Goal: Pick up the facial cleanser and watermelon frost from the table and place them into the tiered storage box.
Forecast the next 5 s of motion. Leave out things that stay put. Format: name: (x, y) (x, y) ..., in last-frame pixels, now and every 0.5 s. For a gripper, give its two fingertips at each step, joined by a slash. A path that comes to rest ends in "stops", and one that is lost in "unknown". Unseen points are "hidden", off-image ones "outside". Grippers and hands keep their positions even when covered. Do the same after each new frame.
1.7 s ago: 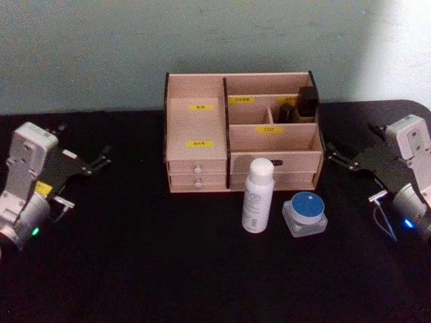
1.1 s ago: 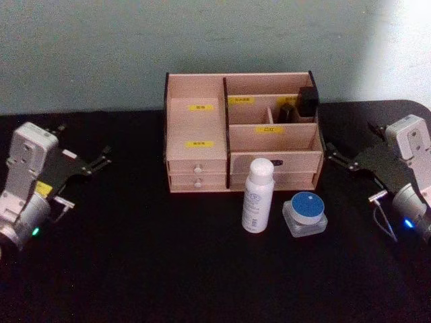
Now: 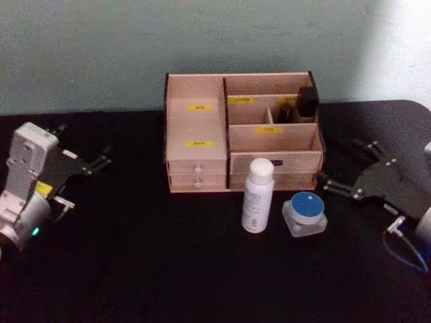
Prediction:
white facial cleanser bottle: (258, 196) (258, 196) (258, 196) (258, 196) (258, 196) (258, 196) (258, 196) (260, 183) (262, 168) (265, 117) (266, 84)
robot's right gripper: (318, 174)/(352, 144) (286, 204)/(312, 170) (267, 213)/(288, 179) (253, 209)/(273, 177) (246, 206)/(265, 175) (246, 206)/(265, 174) (249, 199)/(261, 179) (249, 199)/(261, 180) (254, 177)/(266, 158) (256, 117)/(270, 99) (257, 81)/(272, 66)

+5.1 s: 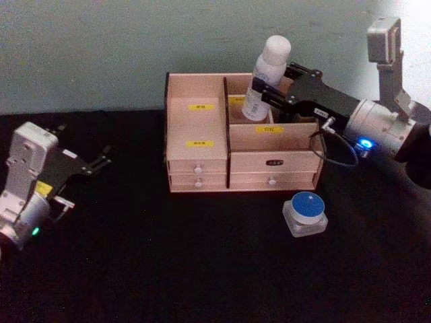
white facial cleanser bottle: (267, 79) (262, 80) (259, 87) (258, 96) (258, 99) (257, 101) stops
robot's right gripper: (256, 79)/(272, 64) (252, 80)/(268, 67) (250, 86)/(266, 73) (249, 98)/(264, 86) (248, 100)/(263, 88) (245, 103)/(267, 85) (246, 101)/(272, 80) (271, 101)/(298, 78) (304, 157)/(329, 132) (306, 198)/(329, 173) (301, 211)/(324, 185)

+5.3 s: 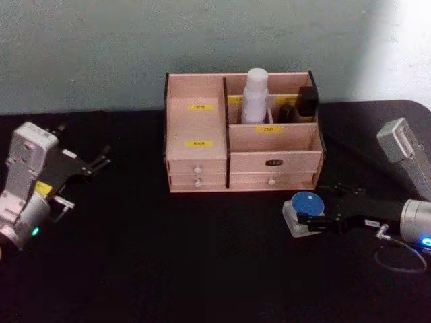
clear jar with blue lid: (305, 215) (305, 215) (305, 215) (305, 215) (304, 215) (297, 206) (270, 178) (234, 141) (210, 129) (201, 126) (200, 126)
robot's right gripper: (300, 215)/(322, 189) (297, 219)/(318, 193) (296, 219)/(318, 193) (297, 218)/(317, 193) (299, 215)/(314, 196) (295, 211)/(310, 192) (271, 171)/(285, 151) (230, 135)/(244, 115) (204, 126)/(217, 107) (195, 123)/(209, 105) (194, 125)/(208, 107)

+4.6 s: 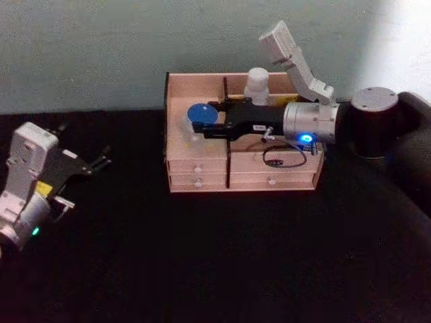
robot's right gripper: (195, 124)/(209, 106) (193, 124)/(208, 106) (194, 124)/(208, 106) (193, 128)/(211, 105) (193, 126)/(213, 101) (197, 114)/(218, 86) (230, 139)/(252, 109) (288, 147)/(315, 122) (343, 126)/(382, 108) (345, 155)/(383, 140) (346, 155)/(383, 140)

